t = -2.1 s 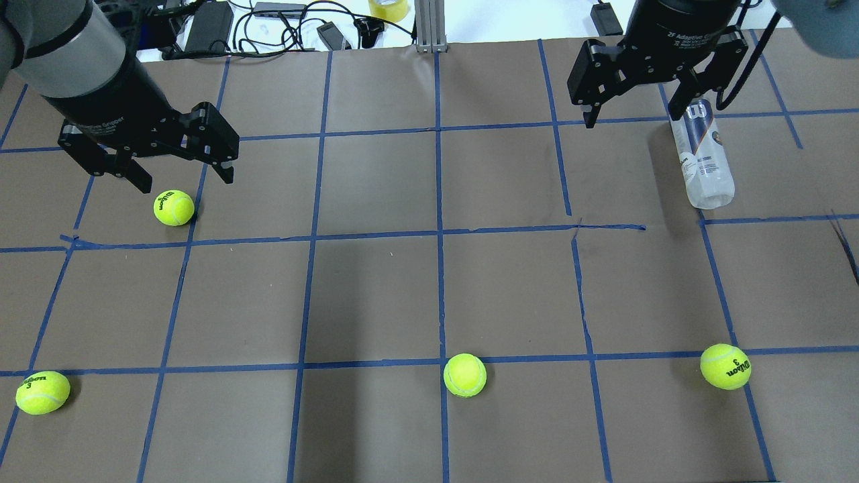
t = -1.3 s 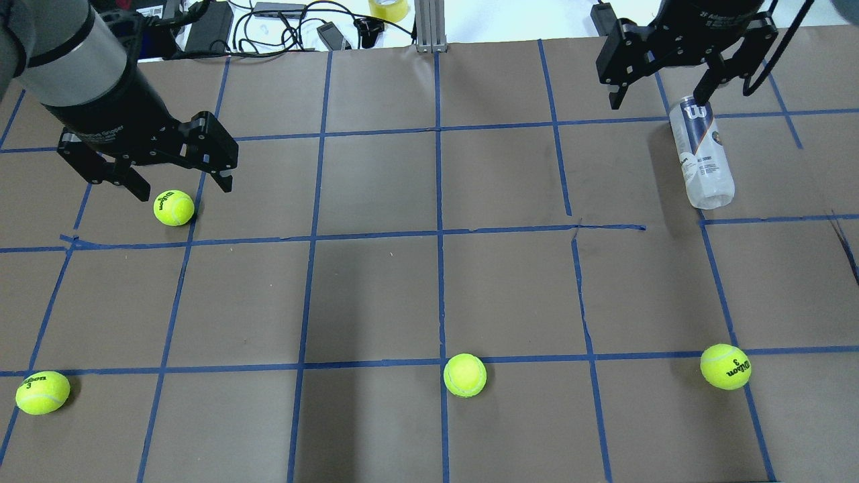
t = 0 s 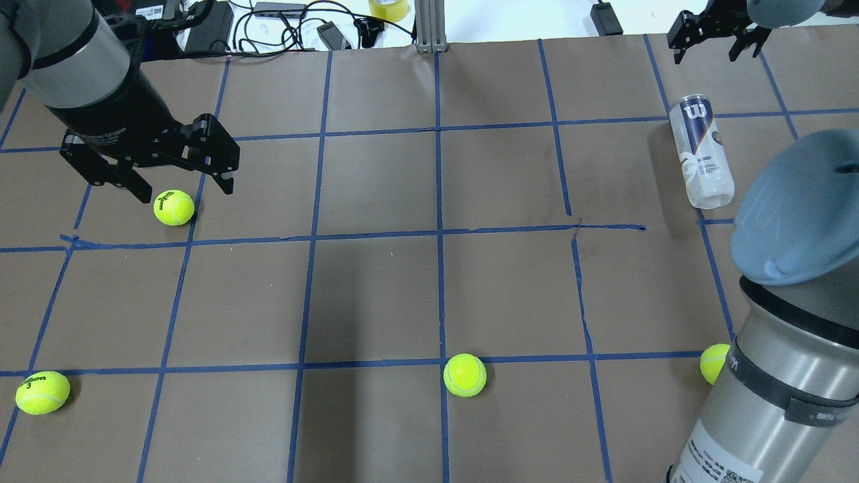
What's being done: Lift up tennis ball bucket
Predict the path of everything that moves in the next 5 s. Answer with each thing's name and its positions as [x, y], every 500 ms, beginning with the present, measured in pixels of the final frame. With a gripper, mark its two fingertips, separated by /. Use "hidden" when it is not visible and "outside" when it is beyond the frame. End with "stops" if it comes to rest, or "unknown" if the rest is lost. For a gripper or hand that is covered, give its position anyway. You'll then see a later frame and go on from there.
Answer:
clear tennis ball can with white and blue label: [702, 152] [702, 152] [702, 152] [702, 149] [700, 138] [639, 133] [532, 157] [442, 172] [409, 180] [406, 198] [410, 217]
robot's left gripper: [153, 197]/[228, 188] [153, 197]/[228, 188] [155, 201]/[229, 193] [157, 207]/[231, 198] [155, 210]/[229, 202] [158, 218]/[231, 210] [129, 215]/[201, 212] [75, 212]/[146, 208] stops
robot's right gripper: [678, 61]/[729, 59] [668, 91]/[713, 91] [666, 108]/[710, 109] [664, 116]/[706, 116] [667, 102]/[703, 101] [592, 100]/[627, 91] [474, 145]/[498, 122] [387, 185]/[394, 151] [356, 204]/[354, 168] [357, 218]/[356, 178] [369, 205]/[371, 160]

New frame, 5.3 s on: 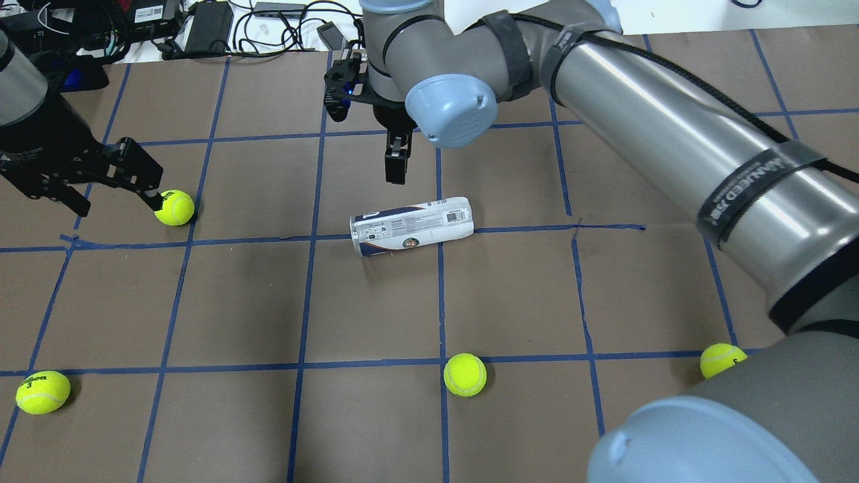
clear tennis ball can with white and blue label: [412, 228] [412, 228] [412, 228] [412, 228] [412, 228] [412, 228] [406, 205] [397, 173] [378, 141] [324, 115] [329, 125]
robot's left gripper: [89, 211]/[156, 205] [171, 193]/[223, 177] [258, 183]/[300, 165] [316, 206]/[351, 188] [340, 232]/[370, 212] [357, 243]/[383, 221] [368, 237]/[386, 220] [372, 191]/[375, 187] [368, 106]/[370, 103] [317, 88]/[320, 87] [328, 106]/[331, 107]
robot's right gripper: [397, 182]/[405, 138] [474, 144]/[496, 100] [568, 113]/[607, 75] [598, 116]/[646, 81] [599, 123]/[647, 88] [600, 124]/[648, 89] [599, 128]/[647, 94] [598, 116]/[658, 90] [595, 84]/[671, 80] [596, 85]/[673, 87] [596, 86]/[674, 88]

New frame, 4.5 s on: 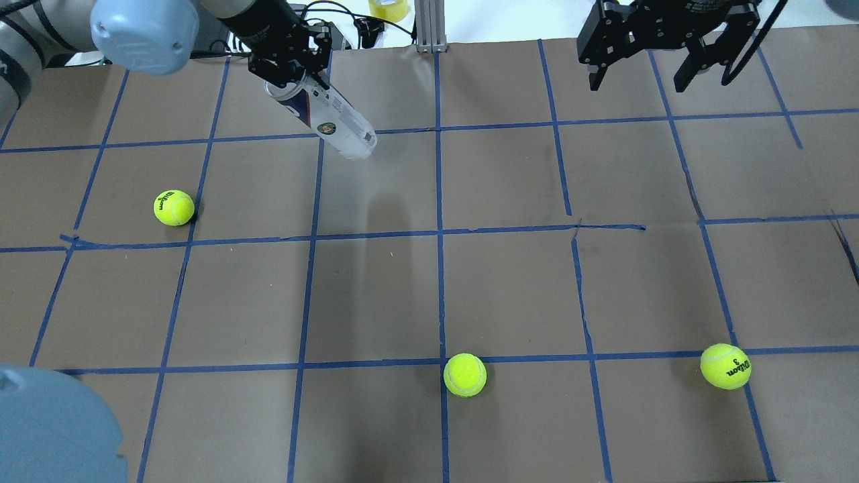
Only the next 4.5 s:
clear tennis ball can with white and blue label: [323, 114] [328, 124] [337, 135] [351, 144] [359, 146] stops
robot's left gripper: [322, 87]/[325, 86] [326, 104]/[329, 105] [343, 116]/[346, 116] [359, 124]/[362, 125] [361, 127]/[372, 129] [350, 110]/[399, 115] [296, 94]/[356, 100] [165, 114]/[236, 115] [147, 161]/[219, 159] [157, 181]/[227, 178]
robot's right gripper: [596, 84]/[673, 86] [596, 86]/[674, 88] [597, 87]/[675, 89] [598, 88]/[676, 89] [599, 88]/[676, 89] [598, 92]/[676, 93] [599, 104]/[676, 106] stops

